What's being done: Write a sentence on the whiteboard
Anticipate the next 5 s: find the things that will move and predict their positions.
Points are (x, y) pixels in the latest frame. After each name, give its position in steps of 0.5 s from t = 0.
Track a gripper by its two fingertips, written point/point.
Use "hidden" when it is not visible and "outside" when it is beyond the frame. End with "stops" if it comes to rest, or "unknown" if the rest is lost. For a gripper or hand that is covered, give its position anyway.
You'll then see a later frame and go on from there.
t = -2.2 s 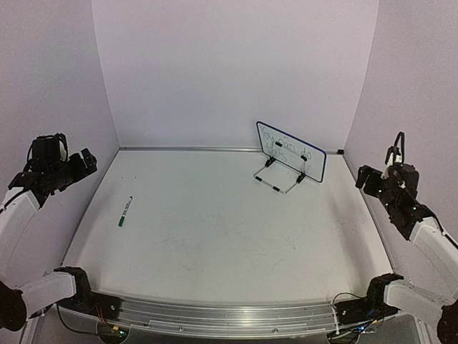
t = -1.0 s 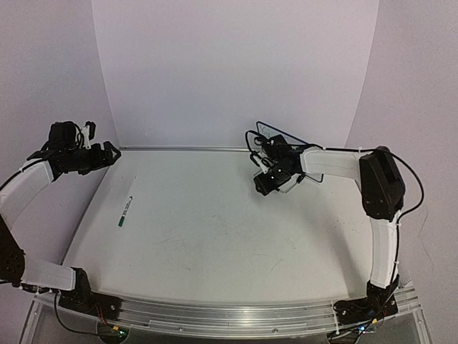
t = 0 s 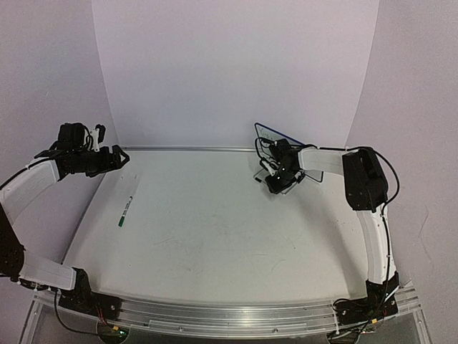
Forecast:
blue-framed whiteboard with stand: (289, 154) (289, 154) (289, 155) (288, 157) (267, 171) (255, 179) (251, 181) (251, 181) (250, 182) (247, 183) (241, 185)
left gripper: (130, 159)/(127, 156) (131, 159)/(129, 156) (132, 160)/(130, 157) (133, 160)/(131, 157) (135, 160)/(133, 157) (135, 161)/(134, 158) (135, 161)/(133, 158) (153, 166)/(151, 163) (184, 182)/(183, 179) (207, 196)/(205, 194) (202, 186)/(201, 184)
right gripper: (274, 192)/(270, 188) (274, 193)/(270, 189) (274, 193)/(270, 190) (270, 195)/(267, 192) (243, 209)/(239, 206) (201, 215)/(196, 210) (198, 174)/(195, 169) (252, 159)/(250, 155) (282, 192)/(280, 188) (267, 212)/(266, 209) (253, 222)/(252, 219)

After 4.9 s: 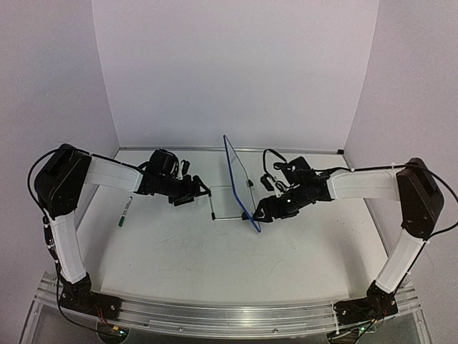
blue-framed whiteboard with stand: (241, 185) (239, 186) (240, 186) (238, 186) (233, 188) (228, 191) (230, 190) (237, 189) (245, 189) stops
left gripper: (210, 193)/(209, 190) (181, 170)/(180, 167) (155, 152)/(153, 149) (150, 158)/(149, 155) (149, 161)/(147, 158) (148, 162)/(147, 159) (149, 163)/(147, 160) (149, 166)/(147, 163) (147, 167)/(146, 164) (141, 169)/(140, 166) (130, 193)/(125, 191)
right gripper: (254, 220)/(253, 217) (251, 224)/(250, 222) (255, 220)/(254, 217) (252, 219)/(252, 217) (242, 228)/(241, 225) (230, 238)/(228, 235) (228, 233)/(226, 229) (217, 230)/(218, 229) (199, 230)/(221, 242) (208, 231)/(224, 242) (244, 228)/(241, 215)

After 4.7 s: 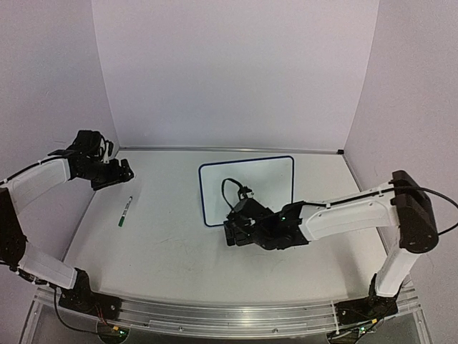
white marker: (126, 210) (126, 210) (126, 210) (126, 210) (122, 207) (149, 192) (191, 202) (222, 224) (233, 236) (240, 241) (241, 240)
green marker cap: (122, 221) (122, 221) (122, 221) (120, 221) (119, 220) (144, 209) (178, 221) (206, 239) (216, 248) (219, 253) (221, 253)
left gripper: (134, 176)/(132, 173) (127, 204)/(120, 203) (122, 225)/(113, 223) (121, 224)/(117, 224) (121, 223)/(117, 222) (145, 212)/(143, 209) (179, 223)/(177, 219) (207, 241)/(205, 237) (217, 249)/(215, 246) (221, 255)/(219, 251) (222, 255)/(219, 251)
right gripper: (228, 242)/(225, 225) (254, 218)/(252, 209) (274, 200)/(273, 197) (275, 201)/(274, 198) (278, 193)/(278, 191) (273, 192)/(273, 188) (264, 203)/(259, 196) (252, 221)/(245, 214) (246, 231)/(239, 225) (243, 236)/(238, 230) (240, 240)/(236, 235)

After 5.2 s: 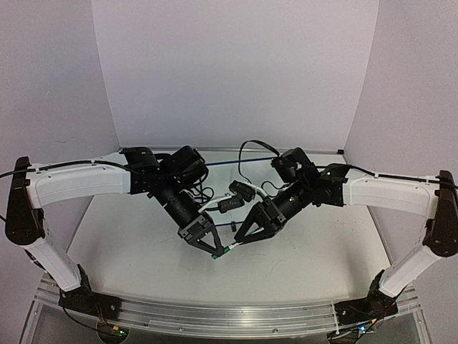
white marker: (242, 239) (241, 239) (245, 232) (247, 218) (246, 214) (260, 204) (277, 197) (285, 201) (282, 201) (265, 195) (244, 189)
green marker cap: (221, 253) (220, 254) (223, 245) (222, 229) (220, 225) (195, 212) (171, 205) hidden (198, 216) stops
left gripper: (223, 254)/(220, 251) (222, 255)/(219, 252) (218, 250)/(220, 244) (220, 238)/(220, 232) (224, 233)/(225, 227) (202, 218)/(201, 213) (178, 210)/(176, 206) (183, 212)/(181, 209) (186, 210)/(185, 205) (189, 185)/(189, 180) (200, 178)/(200, 174)
right gripper: (239, 242)/(235, 238) (237, 243)/(234, 239) (240, 235)/(237, 232) (241, 221)/(239, 218) (241, 217)/(239, 214) (256, 206)/(255, 202) (275, 199)/(274, 195) (282, 203)/(281, 199) (279, 202)/(279, 198) (262, 196)/(261, 193) (241, 190)/(241, 186)

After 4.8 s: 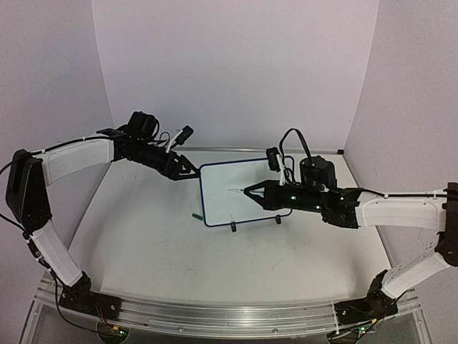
white marker: (248, 191) (237, 183) (231, 178) (226, 176) (222, 173) (220, 172) (224, 172) stops
right gripper: (244, 193)/(244, 189) (234, 184)/(234, 181) (227, 180)/(228, 176) (222, 177)/(223, 174) (217, 174)/(218, 171) (216, 173)/(217, 170) (220, 173)/(221, 170) (221, 173)/(221, 170) (217, 174)/(218, 171) stops

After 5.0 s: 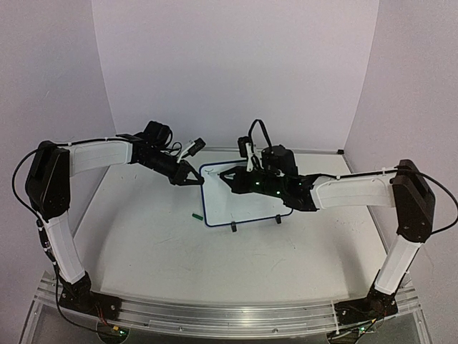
white marker: (223, 175) (226, 177) (228, 180) (232, 181) (229, 183) (229, 184) (231, 183) (231, 181) (233, 178) (235, 175) (237, 178)
right gripper: (219, 176)/(220, 173) (221, 179)/(222, 176) (224, 181)/(225, 178) (227, 182)/(228, 178) (224, 184)/(225, 181) (225, 186)/(226, 182) (227, 185)/(228, 182) (227, 183)/(228, 179) (228, 179)/(229, 176) (231, 177)/(232, 173) (233, 179)/(233, 176)

